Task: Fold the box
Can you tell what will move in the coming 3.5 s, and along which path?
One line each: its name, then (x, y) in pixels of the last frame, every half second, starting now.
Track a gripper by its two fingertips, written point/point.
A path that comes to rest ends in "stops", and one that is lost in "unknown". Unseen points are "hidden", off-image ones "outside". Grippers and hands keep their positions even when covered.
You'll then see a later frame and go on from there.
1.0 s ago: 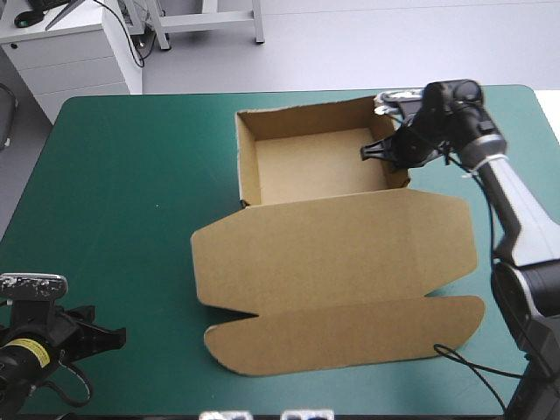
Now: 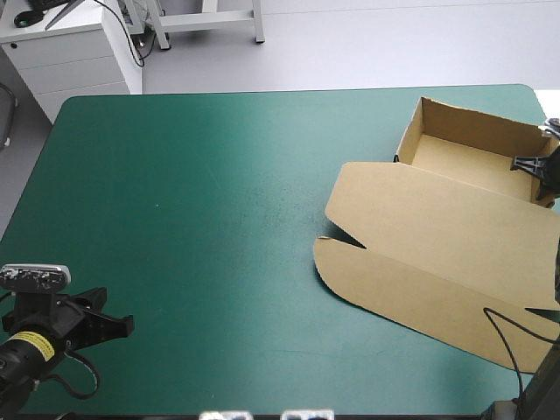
left gripper: (104, 290)/(133, 324) (106, 292)/(135, 326) (108, 296)/(136, 329) (105, 303)/(133, 347) (103, 310)/(129, 366) (102, 314)/(127, 377) stops
right gripper: (511, 165)/(539, 178) (482, 156)/(512, 168) (449, 148)/(481, 157) (442, 230)/(469, 208) (436, 311)/(458, 259) (435, 362)/(455, 293) (441, 366)/(467, 299) (445, 368)/(476, 304)

